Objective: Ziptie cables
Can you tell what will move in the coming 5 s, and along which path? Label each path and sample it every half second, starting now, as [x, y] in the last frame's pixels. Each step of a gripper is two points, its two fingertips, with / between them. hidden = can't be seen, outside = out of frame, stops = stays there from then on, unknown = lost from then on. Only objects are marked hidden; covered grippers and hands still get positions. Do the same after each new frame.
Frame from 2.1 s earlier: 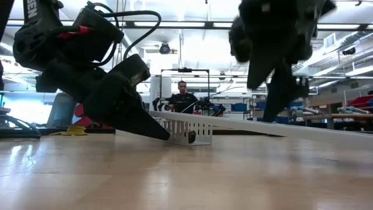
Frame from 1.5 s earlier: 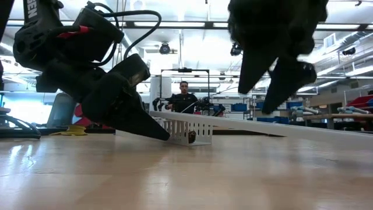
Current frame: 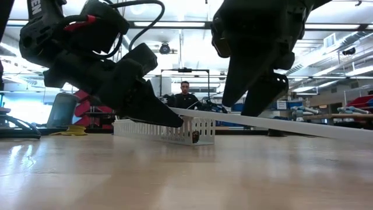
long white duct cover: [277, 125] [279, 120] [279, 123] [279, 126] [279, 124] [279, 121] [284, 121] [287, 133] [288, 140] [291, 130] [294, 113]
robot's left gripper: [180, 126]/[181, 124] [182, 122]/[183, 120] [181, 123]/[183, 121] [181, 124]/[182, 122] [181, 123]/[183, 122] [182, 122]/[183, 120] [185, 117]/[187, 114] [186, 116]/[188, 114] [186, 117]/[187, 115] [185, 118]/[186, 116] [191, 107]/[192, 103]
robot's right gripper: [226, 106]/[241, 123] [223, 109]/[239, 125] [227, 113]/[237, 123] [229, 116]/[235, 121] [227, 116]/[233, 120] [225, 107]/[233, 121] [211, 100]/[231, 121] [198, 135]/[222, 154] [219, 138]/[234, 150] [239, 152]/[241, 153] [260, 115]/[260, 115]

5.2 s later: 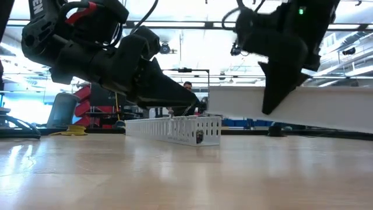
long white duct cover: [295, 107] [297, 106] [299, 106] [300, 115] [298, 116] [296, 116] [295, 115] [295, 115] [295, 116] [295, 119] [295, 127]
robot's left gripper: [192, 103]/[194, 99] [190, 107]/[192, 104] [181, 101]/[182, 99] [173, 108]/[175, 107] [150, 98]/[149, 94] [148, 104]/[147, 101] [148, 104]/[147, 101] [146, 113]/[144, 110] [177, 132]/[177, 131] [201, 133]/[203, 131] [199, 138]/[200, 137]
robot's right gripper: [266, 111]/[266, 111] [267, 109]/[267, 109] [270, 108]/[270, 108] [271, 118]/[271, 118] [265, 119]/[265, 119] [257, 119]/[257, 119] [256, 119]/[256, 119] [259, 117]/[259, 117] [264, 121]/[264, 121] [266, 122]/[267, 122] [296, 144]/[296, 144]

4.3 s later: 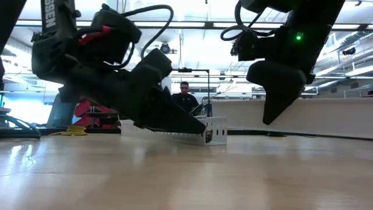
long white duct cover: [295, 116] [295, 124] [295, 131] [296, 133] [297, 142] [297, 142] [297, 142] [297, 142] [297, 142] [297, 142] [294, 135]
robot's left gripper: [202, 131]/[203, 130] [199, 137]/[201, 136] [198, 140]/[199, 139] [195, 145]/[196, 145] [195, 145]/[196, 145] [195, 145]/[196, 145] [189, 140]/[190, 139] [163, 113]/[163, 112] [158, 113]/[159, 112] stops
robot's right gripper: [267, 122]/[267, 122] [285, 131]/[285, 130] [260, 141]/[262, 140] [265, 138]/[272, 135] [260, 101]/[266, 102] [303, 109]/[307, 108] [370, 77]/[370, 77] outside outside outside outside

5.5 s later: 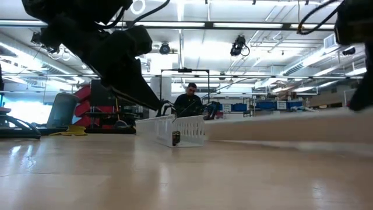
white slotted cable duct with wires: [172, 130] [167, 130] [161, 131] stops
long white duct cover: [290, 128] [288, 136] [287, 143] [287, 143] [287, 143] [287, 143] [287, 143] [285, 143] [282, 144] stops
robot's left gripper: [158, 109]/[159, 107] [165, 101]/[165, 98] [165, 100]/[165, 98] [167, 98]/[168, 96] [167, 98]/[168, 95] [166, 98]/[167, 96] [166, 99]/[167, 97] [167, 98]/[168, 95] [166, 98]/[167, 96] [166, 98]/[167, 96] [171, 89]/[172, 85]
robot's right gripper: [359, 112]/[359, 112] [319, 54]/[319, 55] [313, 67]/[313, 67] [349, 104]/[349, 108] outside outside outside outside [364, 147]/[367, 147] [343, 136]/[346, 137] [321, 123]/[323, 126]

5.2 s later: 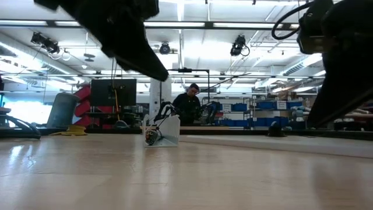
white slotted cable duct with wires: [161, 131] [161, 131] [151, 131] [125, 129] stops
long white duct cover: [280, 143] [280, 143] [275, 143] [276, 124] [262, 146] [262, 146] [262, 146] [256, 147] [243, 144] [259, 133] [259, 147]
robot's left gripper: [167, 78]/[166, 75] [161, 74]/[165, 68] [210, 125]/[219, 116] [251, 117]/[264, 106] [270, 60]/[282, 44] [259, 69]/[270, 60] [228, 98]/[236, 97] [225, 101]/[233, 99] [219, 107]/[227, 106] [221, 94]/[229, 91] [214, 99]/[222, 97]
robot's right gripper: [311, 122]/[313, 124] [323, 148]/[322, 149] [345, 170]/[344, 170] [317, 81]/[317, 81] [301, 30]/[301, 30] [327, 122]/[327, 122] [317, 139]/[317, 139] [324, 179]/[314, 173] [292, 171]/[292, 171] [273, 105]/[273, 105] [273, 57]/[273, 57]

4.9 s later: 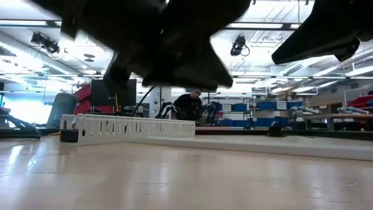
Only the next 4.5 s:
long white duct cover: [259, 147] [259, 147] [259, 146] [265, 147] [273, 148] [273, 146] [266, 144] [259, 143] [274, 147] [303, 155]
robot's left gripper: [218, 85]/[225, 82] [223, 131]/[231, 129] [227, 147]/[234, 146] [229, 151]/[234, 151] [253, 138]/[258, 137] [260, 122]/[264, 121] [285, 103]/[290, 100] [271, 115]/[275, 113] [248, 141]/[252, 140] [240, 146]/[244, 144]
robot's right gripper: [272, 58]/[272, 58] [278, 65]/[278, 65] [294, 127]/[294, 127] [303, 153]/[303, 153] [307, 154]/[307, 154] [302, 151]/[302, 151] [284, 149]/[284, 149] [295, 120]/[295, 120] [289, 140]/[289, 140] [296, 145]/[296, 145]

